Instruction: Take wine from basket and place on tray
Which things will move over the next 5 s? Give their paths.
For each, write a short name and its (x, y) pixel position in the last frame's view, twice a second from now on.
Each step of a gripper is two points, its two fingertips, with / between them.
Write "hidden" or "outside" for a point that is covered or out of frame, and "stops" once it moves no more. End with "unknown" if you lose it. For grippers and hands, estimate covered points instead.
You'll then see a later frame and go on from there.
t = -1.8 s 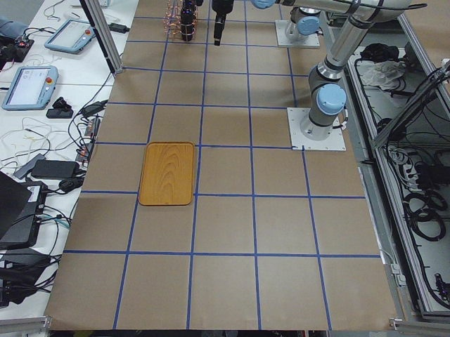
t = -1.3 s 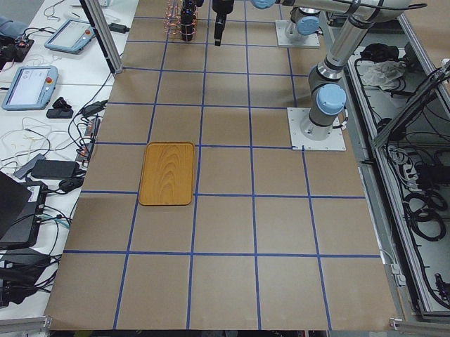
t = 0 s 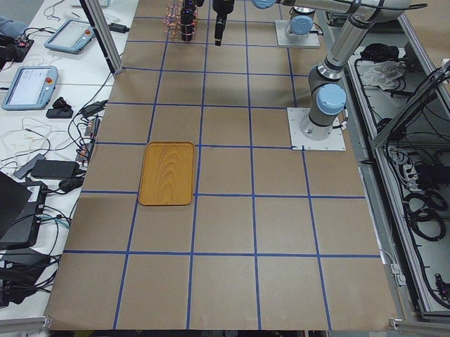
dark wine bottle: (188, 15) (188, 15) (188, 15) (188, 15) (188, 15) (188, 15) (188, 15) (188, 9) (188, 3) (195, 1) (201, 1)

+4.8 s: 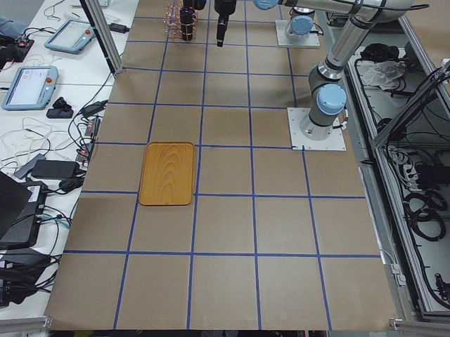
dark wine bottle: (199, 0) (204, 3) (211, 15) (218, 34) (226, 53) (231, 64) (236, 65) stops
robot's left gripper: (220, 47)/(223, 33) (220, 46)/(223, 33) (221, 47)/(224, 33) (222, 47)/(225, 33) (222, 48)/(225, 34) (222, 48)/(225, 35) (222, 48)/(225, 35) (223, 48)/(225, 34) (226, 47)/(227, 33) (235, 43)/(234, 31) (237, 45)/(235, 33)
robot's right gripper: outside outside outside (213, 23)/(214, 19) (223, 42)/(224, 39) (229, 48)/(230, 44) (232, 50)/(233, 46) (232, 43)/(235, 33) (221, 27)/(223, 16) (206, 6)/outside outside

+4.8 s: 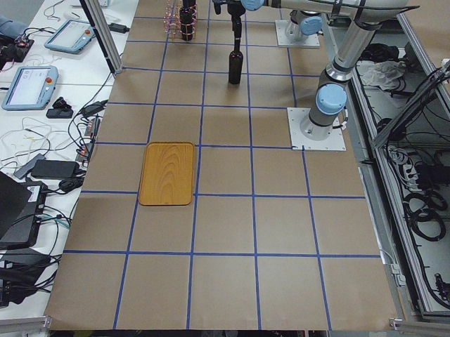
dark wine bottle: (236, 65) (236, 65) (236, 65) (236, 65) (236, 65) (232, 62) (225, 58) (212, 65) (195, 92) (181, 121) (171, 143)
robot's left gripper: (237, 44)/(235, 32) (237, 45)/(235, 34) (238, 46)/(236, 35) (239, 49)/(237, 38) (240, 50)/(239, 41) (238, 48)/(238, 44) (229, 40)/(228, 36) (213, 38)/(213, 33) (199, 71)/(199, 66) (171, 115)/(171, 109) (162, 141)/(163, 135)

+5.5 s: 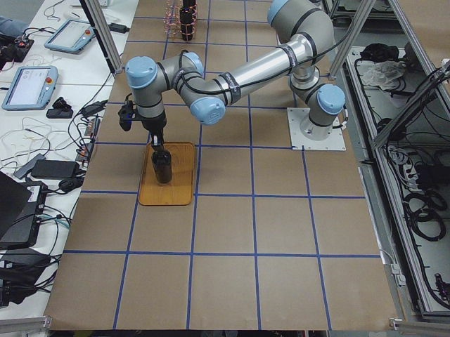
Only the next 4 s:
robot's left gripper: (162, 150)/(162, 143) (164, 154)/(164, 147) (166, 157)/(167, 149) (167, 160)/(168, 146) (170, 133)/(171, 118) (188, 84)/(191, 70) (204, 51)/(209, 37) (207, 44)/(213, 30) (211, 45)/(216, 31)

